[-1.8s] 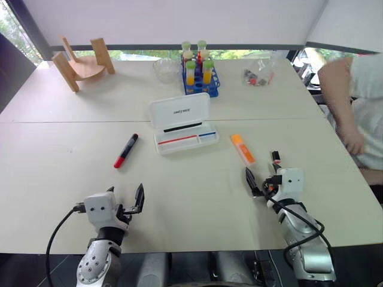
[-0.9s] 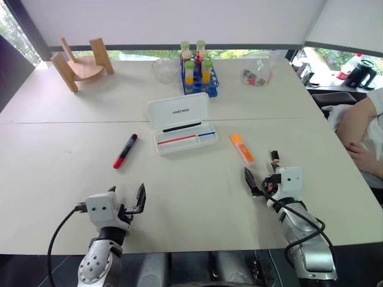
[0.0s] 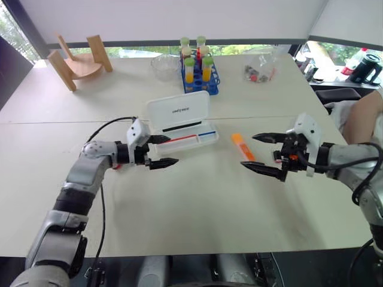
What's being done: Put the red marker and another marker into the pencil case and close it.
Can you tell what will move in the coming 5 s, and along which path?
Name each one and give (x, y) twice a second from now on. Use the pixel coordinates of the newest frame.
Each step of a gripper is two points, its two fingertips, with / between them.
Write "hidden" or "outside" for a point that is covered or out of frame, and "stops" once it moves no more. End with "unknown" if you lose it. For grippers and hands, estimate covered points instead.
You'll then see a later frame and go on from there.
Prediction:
translucent white pencil case: (183, 124) (183, 125) (180, 137) (177, 149) (177, 151) (177, 151) (177, 151) (177, 151) (175, 151) stops
black marker with red cap: (124, 151) (124, 151) (124, 151) (124, 151) (124, 151) (123, 151) (139, 151) (161, 155) (172, 157) stops
orange highlighter: (243, 149) (243, 149) (243, 149) (243, 149) (243, 149) (243, 149) (244, 148) (244, 148) (242, 147) (239, 146) (226, 143)
left gripper: (171, 139)/(179, 160) (178, 148)/(184, 162) (173, 161)/(176, 175) (168, 174)/(168, 189) (144, 158)/(150, 177) (115, 143)/(129, 148) (139, 144)/(144, 150) (165, 145)/(164, 155) (172, 138)/(172, 159) (140, 138)/(149, 166) (121, 149)/(131, 179)
right gripper: (240, 163)/(252, 137) (241, 151)/(256, 125) (237, 148)/(251, 122) (232, 146)/(246, 120) (233, 156)/(242, 127) (235, 172)/(238, 141) (236, 172)/(240, 140) (237, 170)/(243, 138) (236, 162)/(247, 135) (232, 153)/(245, 135) (222, 149)/(229, 137)

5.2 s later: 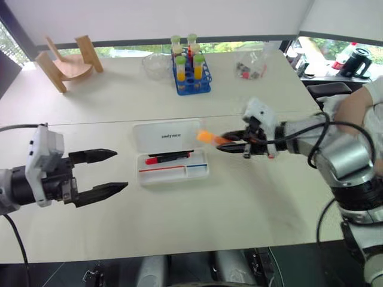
translucent white pencil case: (172, 152) (172, 152) (172, 152) (176, 151) (172, 152) (172, 152) (172, 152) (173, 151) (174, 151) (178, 150) (175, 163)
orange highlighter: (218, 140) (183, 160) (161, 173) (164, 173) (161, 174) (161, 174) (161, 174) (162, 174) (163, 173) (166, 173) (163, 176)
small black eraser: (271, 152) (272, 152) (272, 152) (276, 154) (267, 150) (244, 139) (210, 160) (199, 170) stops
left gripper: (118, 153)/(128, 184) (118, 152)/(130, 183) (117, 149)/(130, 180) (128, 147)/(139, 179) (135, 143)/(144, 175) (133, 140)/(143, 172) (132, 142)/(143, 172) (128, 145)/(141, 175) (103, 134)/(118, 151) (126, 123)/(127, 124) (160, 141)/(160, 143)
right gripper: (216, 147)/(220, 136) (182, 166)/(184, 155) (163, 185)/(158, 160) (220, 134)/(234, 112) (258, 150)/(273, 137) (238, 140)/(244, 134) (205, 163)/(207, 158) (199, 182)/(194, 158) (205, 169)/(204, 139) (216, 158)/(223, 130) (224, 155)/(234, 129)

